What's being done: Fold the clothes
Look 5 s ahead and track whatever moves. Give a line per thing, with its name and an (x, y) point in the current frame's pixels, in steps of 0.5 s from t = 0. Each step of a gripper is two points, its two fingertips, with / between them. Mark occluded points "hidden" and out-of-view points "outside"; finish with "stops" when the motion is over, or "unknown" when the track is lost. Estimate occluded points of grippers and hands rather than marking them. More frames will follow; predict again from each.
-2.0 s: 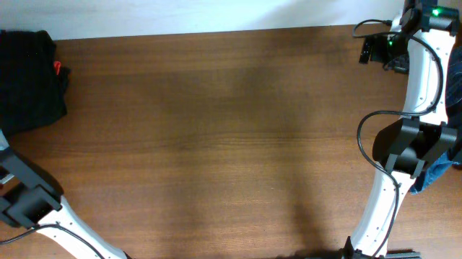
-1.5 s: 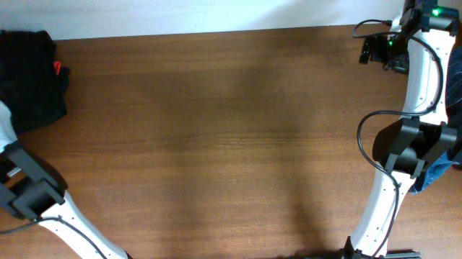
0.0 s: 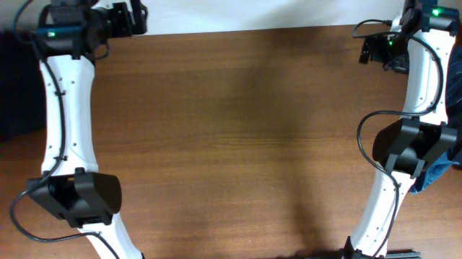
robot's right gripper: (363, 61)/(396, 69) (363, 61)/(396, 69) (363, 61)/(396, 69) (376, 32)/(416, 39) (440, 20)/outside (409, 146)/outside (346, 142)/(395, 133) (325, 148)/(367, 138) (317, 152)/(356, 143) (310, 160)/(346, 152) (310, 160)/(346, 152)

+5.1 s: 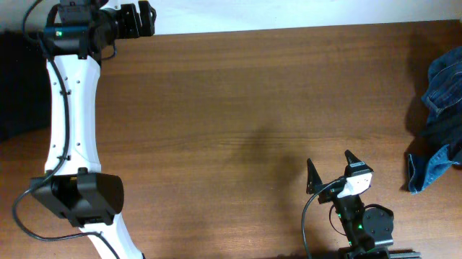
robot's left gripper: (116, 15)/(153, 12) (116, 15)/(153, 12) (120, 81)/(156, 75) (108, 85)/(148, 79) (95, 83)/(140, 79) (105, 118)/(148, 117) (122, 144)/(160, 145) (126, 160)/(163, 161) (113, 172)/(151, 167) (108, 169)/(148, 166) (106, 169)/(147, 166)

